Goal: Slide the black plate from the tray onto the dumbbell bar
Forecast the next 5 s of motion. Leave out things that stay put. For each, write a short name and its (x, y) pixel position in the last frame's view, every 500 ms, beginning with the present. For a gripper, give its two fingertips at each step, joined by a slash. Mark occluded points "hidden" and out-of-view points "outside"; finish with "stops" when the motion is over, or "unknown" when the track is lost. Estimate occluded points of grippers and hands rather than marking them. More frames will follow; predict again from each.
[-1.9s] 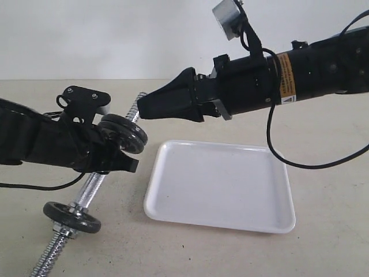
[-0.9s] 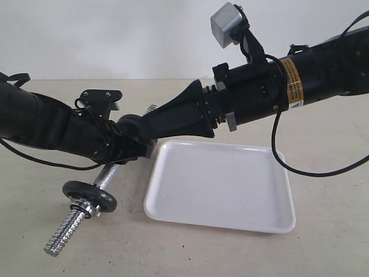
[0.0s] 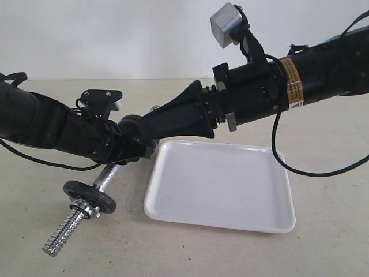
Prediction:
chrome dumbbell bar with weights: (109, 174) (120, 171) (121, 174) stops
black weight plate: (139, 132) (152, 134) (153, 134) stops
white tray: (220, 186) (227, 188) stops
robot's left gripper: (132, 150)/(142, 152) (133, 133)/(157, 137) (135, 133)/(160, 137) (126, 65)/(155, 70) outside outside outside outside outside outside outside
robot's right gripper: (140, 127)/(161, 123) (140, 127)/(161, 123) (141, 128)/(161, 123) (142, 131)/(161, 119) (160, 34)/(201, 5) outside outside outside outside outside outside

